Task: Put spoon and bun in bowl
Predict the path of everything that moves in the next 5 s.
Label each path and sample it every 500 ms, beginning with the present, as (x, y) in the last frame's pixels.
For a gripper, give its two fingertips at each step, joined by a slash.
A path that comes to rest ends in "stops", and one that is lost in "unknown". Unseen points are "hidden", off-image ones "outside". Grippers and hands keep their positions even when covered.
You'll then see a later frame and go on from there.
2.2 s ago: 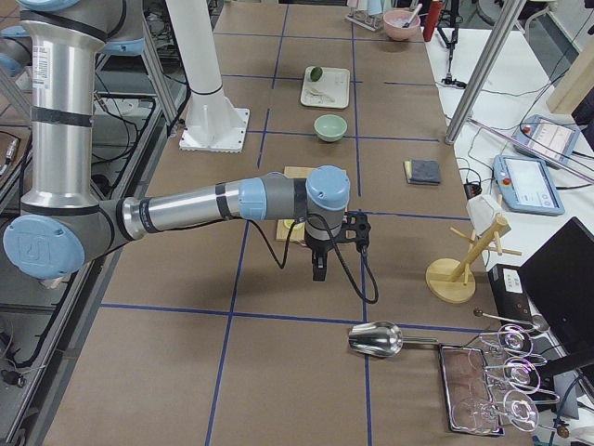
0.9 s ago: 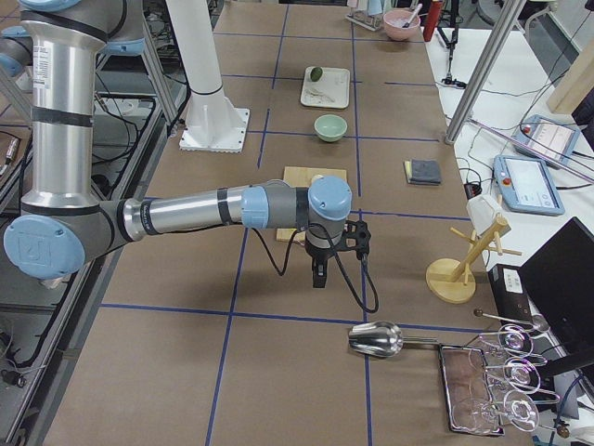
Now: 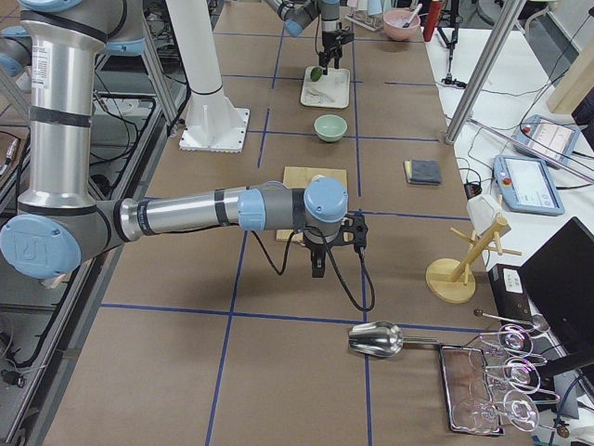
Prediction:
white spoon: (319, 94) (319, 94) (319, 94) (319, 94) (322, 96) (327, 99) (331, 109) (335, 125) (337, 133) hidden hidden
robot's left gripper: (334, 67)/(323, 73) (328, 88)/(317, 94) (328, 92)/(318, 98) (327, 93)/(318, 99) (324, 96)/(320, 98) (325, 99)/(324, 99) (336, 112)/(335, 113) (339, 123)/(338, 124) (341, 115)/(333, 121) (345, 84)/(336, 93) (351, 53)/(342, 60)
robot's right gripper: (316, 239)/(317, 270) (313, 235)/(314, 266) (311, 233)/(313, 263) (311, 233)/(312, 263) (311, 234)/(312, 264) (311, 234)/(312, 264) (311, 234)/(313, 264) (312, 230)/(314, 260) (319, 213)/(323, 243) (333, 176)/(335, 202) (326, 156)/(327, 175)

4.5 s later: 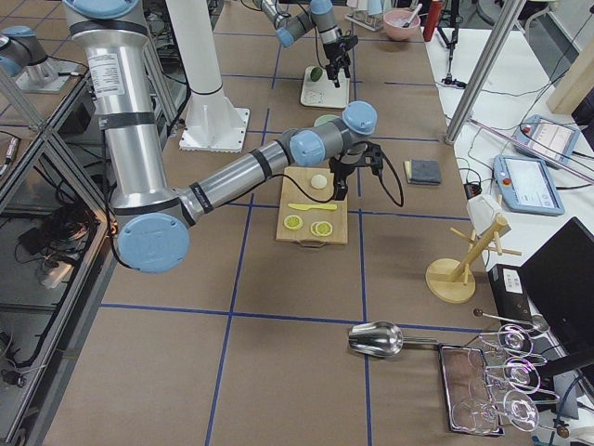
round white bun: (318, 181) (318, 181) (318, 181) (318, 181) (318, 181) (318, 180) (317, 173) (318, 166) (328, 141) (333, 125) (328, 125)
robot's left gripper: (345, 86)/(336, 95) (351, 54)/(342, 61) (352, 49)/(343, 56) (352, 48)/(343, 56) (352, 48)/(342, 55) (351, 48)/(342, 55) (351, 48)/(342, 55) (351, 47)/(342, 54) (349, 45)/(339, 53) stops
robot's right gripper: (332, 179)/(334, 204) (326, 157)/(328, 176) (327, 159)/(325, 176) (326, 168)/(323, 184) (323, 175)/(320, 189) (319, 176)/(318, 186) (318, 175)/(317, 177) (324, 147)/(324, 149) (339, 124)/(338, 125) (335, 119)/(332, 126) (338, 110)/(331, 127)

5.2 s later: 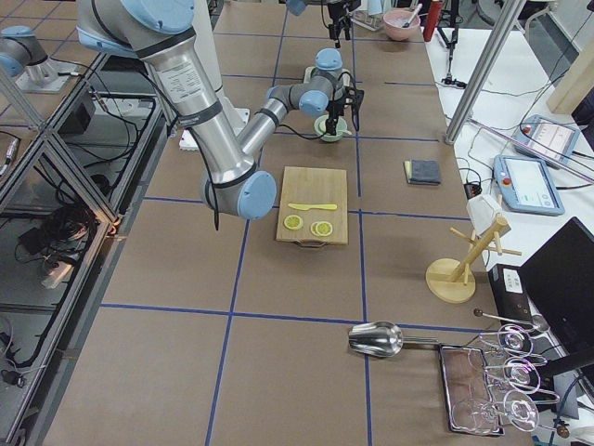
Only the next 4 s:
robot's left gripper: (345, 43)/(336, 50) (348, 32)/(338, 40) (352, 9)/(342, 16) outside/(338, 2) outside/(330, 4) outside/(331, 5) outside/(326, 2) outside outside
robot's right gripper: (341, 120)/(335, 138) (353, 166)/(351, 188) (347, 219)/(351, 246) (335, 249)/(340, 278) (335, 256)/(341, 286) (334, 253)/(338, 284) (333, 253)/(338, 283) (324, 250)/(329, 281) (311, 250)/(317, 281)

